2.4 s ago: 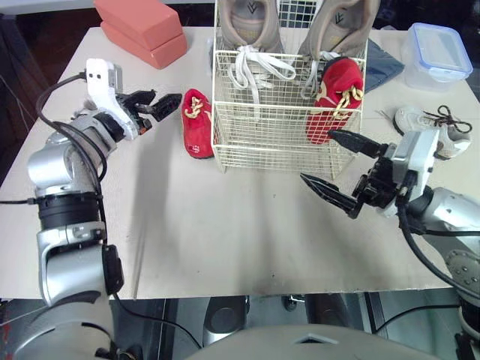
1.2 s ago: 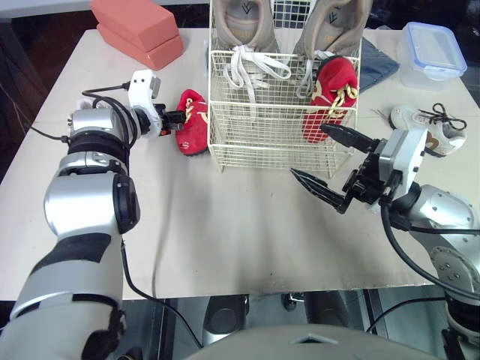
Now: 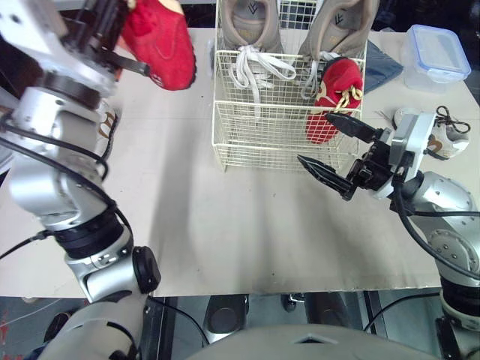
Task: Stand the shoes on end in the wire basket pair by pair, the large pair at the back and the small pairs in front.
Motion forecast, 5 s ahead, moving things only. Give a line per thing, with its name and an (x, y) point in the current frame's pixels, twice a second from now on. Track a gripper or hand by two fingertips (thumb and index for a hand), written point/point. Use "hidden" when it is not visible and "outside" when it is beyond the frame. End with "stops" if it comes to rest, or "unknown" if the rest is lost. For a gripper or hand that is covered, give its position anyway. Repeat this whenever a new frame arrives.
small red shoe with yellow laces: (156, 36) (187, 39) (217, 42) (237, 47) (240, 51) (242, 49) (248, 51) (248, 62) (246, 78) (247, 86) (250, 90)
left gripper: (115, 0)/(127, 2) (148, 13)/(163, 16) (181, 26)/(199, 30) (206, 39)/(224, 46) (212, 45)/(228, 55) (213, 41)/(229, 53) (220, 42)/(235, 58) (222, 54)/(235, 71) (223, 70)/(236, 82) (224, 79)/(242, 95) (225, 84)/(252, 112)
right gripper: (325, 115)/(297, 155) (334, 110)/(304, 148) (344, 105)/(310, 141) (353, 102)/(317, 136) (359, 102)/(321, 135) (359, 101)/(321, 135) (359, 101)/(322, 134) (359, 101)/(322, 133) (359, 102)/(321, 134) (383, 105)/(344, 133) (423, 108)/(384, 131)
human hand: outside outside outside (96, 33)/(93, 44) (60, 56)/(64, 68) (5, 77)/(21, 92) outside outside outside outside outside

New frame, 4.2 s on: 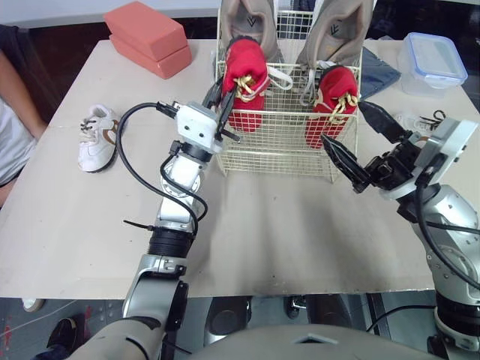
small red shoe with yellow laces: (245, 84) (248, 88) (251, 91) stops
small white shoe with brown laces: (431, 132) (431, 132) (431, 132) (431, 132) (431, 132) (431, 132) (426, 132) (452, 84) (353, 133) (291, 182) (294, 154)
left gripper: (223, 76)/(236, 85) (225, 81)/(246, 102) (226, 86)/(255, 118) (237, 94)/(262, 133) (251, 102)/(269, 148) (262, 109)/(274, 160) (265, 111)/(275, 163) (259, 111)/(267, 159) (260, 110)/(263, 157) (280, 151)/(278, 193) (276, 140)/(281, 164)
right gripper: (359, 103)/(320, 135) (399, 106)/(360, 132) (440, 110)/(399, 130) (455, 120)/(417, 135) (463, 132)/(430, 141) (468, 140)/(438, 146) (463, 143)/(445, 146) outside (405, 129)/(407, 142) (327, 170)/(334, 180) (348, 133)/(337, 174)

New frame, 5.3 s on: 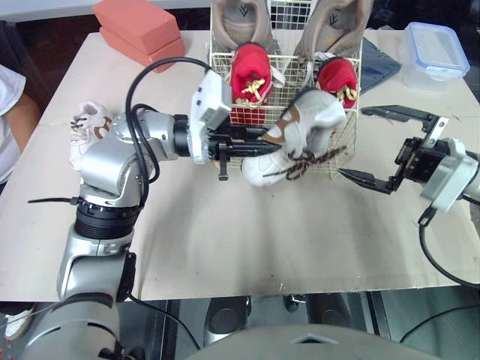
small white shoe with brown laces: (296, 137) (305, 128) (303, 131) (326, 113) (350, 81) (339, 126) (339, 128) (338, 130) (338, 130) (339, 126) (339, 124)
left gripper: (275, 133)/(282, 147) (285, 129)/(293, 140) (282, 132)/(290, 145) (262, 119)/(272, 152) (246, 118)/(257, 159) (248, 119)/(260, 160) (248, 120)/(259, 162) (248, 122)/(259, 163) (235, 121)/(248, 158) (175, 105)/(197, 133) (83, 117)/(110, 130)
right gripper: (361, 110)/(338, 170) (330, 110)/(312, 136) (325, 120)/(320, 130) (354, 101)/(347, 113) (380, 70)/(369, 84) (355, 119)/(347, 133) (366, 128)/(348, 143) (378, 136)/(349, 153) (378, 145)/(344, 167) (336, 156)/(314, 198) (312, 162)/(292, 210)

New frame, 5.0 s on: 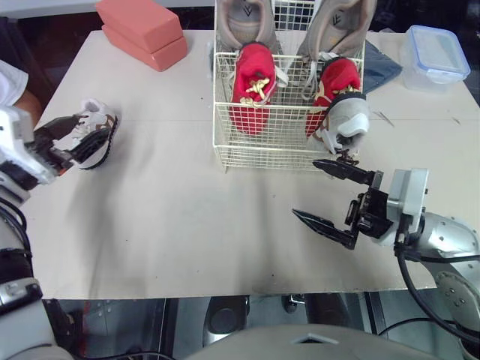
small white shoe with tan stripes: (95, 135) (93, 135) (84, 126) (53, 87) (128, 91) (229, 105) (267, 129) (276, 143) (277, 160) (275, 172) (274, 174)
left gripper: (83, 117)/(110, 130) (86, 131)/(102, 136) (82, 136)/(88, 133) (50, 101)/(58, 98) (112, 110)/(127, 109) (198, 130)/(221, 130) (234, 146)/(253, 151) (230, 131)/(252, 168) (237, 124)/(253, 176) (257, 129)/(262, 180) (265, 141)/(266, 175)
right gripper: (312, 162)/(292, 210) (312, 158)/(290, 205) (313, 155)/(289, 200) (315, 152)/(290, 198) (306, 139)/(281, 178) (294, 124)/(269, 155) (276, 131)/(259, 148) (285, 142)/(271, 155) (287, 158)/(276, 172) (283, 168)/(275, 183) (282, 168)/(275, 183)

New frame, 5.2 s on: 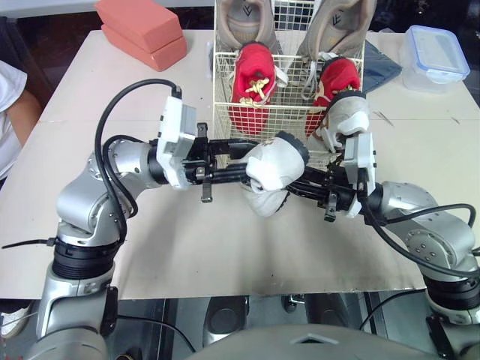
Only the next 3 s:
small white shoe with tan stripes: (273, 173) (270, 172) (226, 101) (231, 107) (236, 116) (240, 127) (253, 126)
left gripper: (265, 147)/(266, 169) (263, 147)/(265, 160) (201, 81)/(213, 96) (209, 89)/(221, 104) (216, 100)/(228, 114) (218, 120)/(233, 137) (215, 133)/(247, 155)
right gripper: (281, 166)/(275, 182) (277, 164)/(271, 184) (319, 153)/(301, 195) (332, 151)/(307, 194) (341, 148)/(311, 192) (342, 144)/(311, 188) (341, 143)/(311, 187)

